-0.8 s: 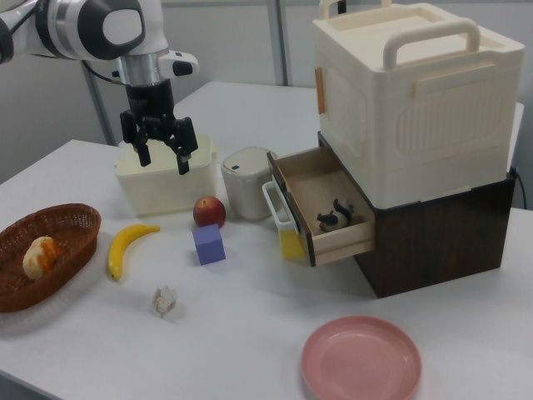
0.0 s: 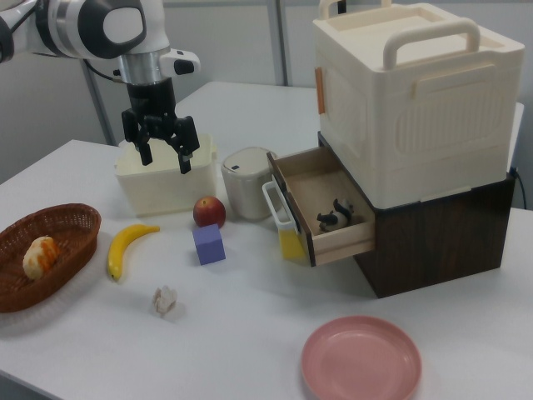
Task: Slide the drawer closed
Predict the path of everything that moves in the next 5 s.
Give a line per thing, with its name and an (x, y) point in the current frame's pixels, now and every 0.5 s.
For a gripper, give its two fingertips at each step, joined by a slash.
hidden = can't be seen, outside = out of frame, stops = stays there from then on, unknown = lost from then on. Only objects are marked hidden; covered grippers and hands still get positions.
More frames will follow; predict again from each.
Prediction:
wooden drawer with white handle: (322, 204) (322, 204) (322, 204) (322, 204) (322, 204) (323, 204) (326, 203) (330, 202) (335, 201) (347, 198) (360, 195)
black and white toy animal: (336, 217) (336, 217) (336, 217) (336, 217) (336, 217) (337, 217) (340, 217) (344, 216) (347, 215) hidden hidden
gripper: (185, 172)/(150, 165) (180, 176)/(157, 172) (176, 177)/(176, 177) (211, 198)/(210, 197) (248, 204)/(248, 203) (258, 197)/(258, 197) (259, 200)/(259, 200) (263, 203)/(263, 203) (278, 210)/(278, 210) (292, 208)/(292, 208) (303, 212)/(303, 212)

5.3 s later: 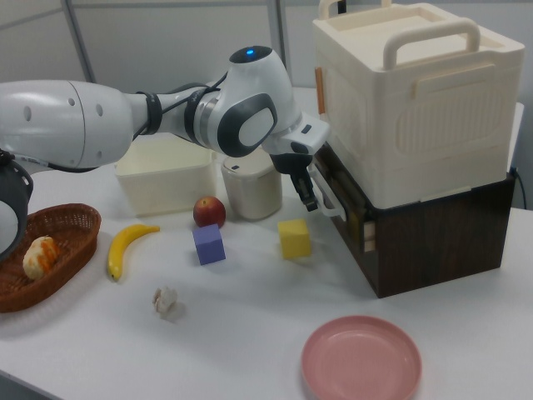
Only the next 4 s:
wooden drawer with white handle: (369, 193) (378, 191) (382, 190) stops
gripper: (313, 209)/(313, 209) (324, 208)/(323, 208) (328, 209)/(328, 209) (330, 208)/(329, 208) (313, 202)/(313, 201) (238, 186)/(237, 186) (177, 159)/(176, 159) (173, 164)/(159, 161) (188, 156)/(154, 148)

